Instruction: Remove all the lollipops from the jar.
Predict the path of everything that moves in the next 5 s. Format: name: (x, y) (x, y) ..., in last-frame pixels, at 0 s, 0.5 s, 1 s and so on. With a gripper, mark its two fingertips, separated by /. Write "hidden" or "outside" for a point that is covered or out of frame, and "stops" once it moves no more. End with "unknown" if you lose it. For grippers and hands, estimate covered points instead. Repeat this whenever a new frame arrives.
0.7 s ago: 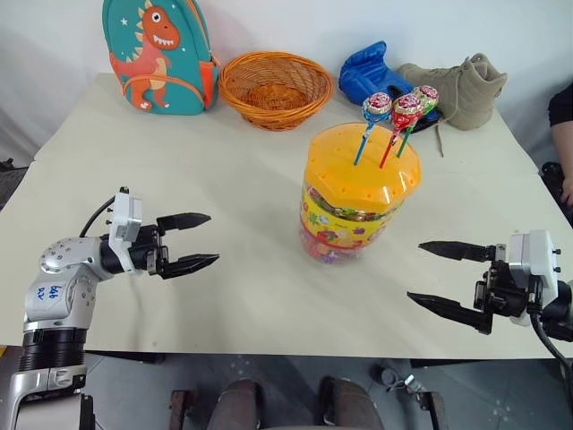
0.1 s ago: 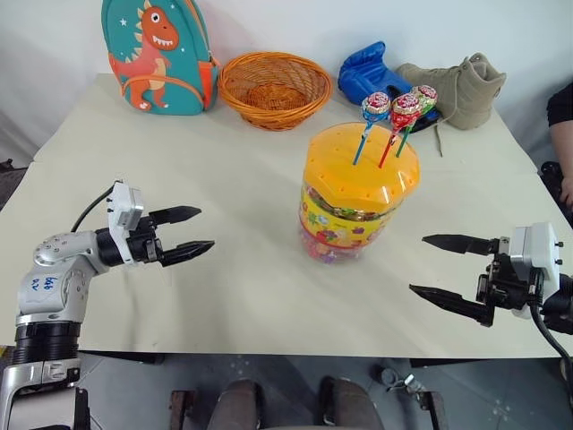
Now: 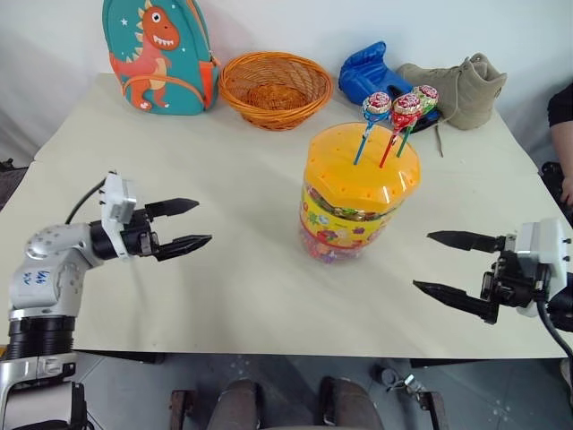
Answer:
blue lollipop: (372, 119) (374, 119) (375, 116) (375, 111) (375, 106) (336, 56) (246, 156) (226, 196) (230, 197) (236, 191) (235, 190)
red lollipop: (400, 121) (402, 120) (403, 119) (403, 115) (404, 111) (392, 114) (396, 112) (394, 111) (392, 111) stops
left gripper: (200, 203)/(212, 236) (263, 156)/(266, 201) (314, 127)/(312, 172) (345, 126)/(347, 151) (377, 125)/(381, 131) (339, 78)/(343, 83) (249, 169)/(252, 173) (226, 210)/(230, 215) (236, 172)/(243, 194) (255, 113)/(261, 160) (271, 126)/(260, 179)
right gripper: (426, 235)/(413, 282) (447, 192)/(423, 243) (461, 167)/(429, 220) (463, 170)/(428, 223) (466, 173)/(428, 225) (449, 176)/(422, 235) (399, 214)/(391, 273) (387, 228)/(385, 286) (410, 212)/(401, 269) (441, 183)/(420, 240) (435, 157)/(403, 211)

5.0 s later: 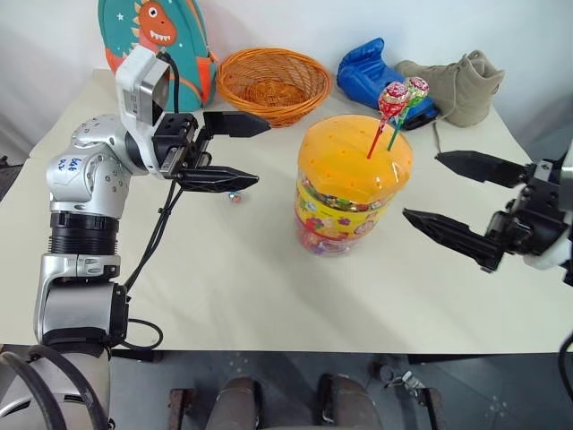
green lollipop: (409, 104) (411, 96) (414, 89) (420, 68) (440, 136) (459, 233) (423, 256) (401, 269) stops
red lollipop: (389, 111) (393, 108) (398, 106) (415, 105) (414, 104) (410, 103) (412, 103) (410, 103) (410, 99) (437, 85) (476, 145)
left gripper: (271, 126)/(260, 179) (257, 133)/(243, 190) (244, 139)/(226, 200) (241, 143)/(221, 205) (248, 169)/(232, 225) (256, 201)/(244, 251) (251, 196)/(241, 248) (247, 185)/(237, 238) (244, 176)/(234, 229) (243, 175)/(232, 229) (245, 193)/(234, 245)
right gripper: (435, 157)/(403, 211) (419, 142)/(398, 177) (403, 127)/(393, 143) (395, 96)/(392, 102) (419, 159)/(417, 163) (448, 246)/(445, 250) (452, 212)/(432, 228) (433, 155)/(404, 187) (389, 109)/(372, 135) (406, 95)/(402, 101) (450, 152)/(446, 157)

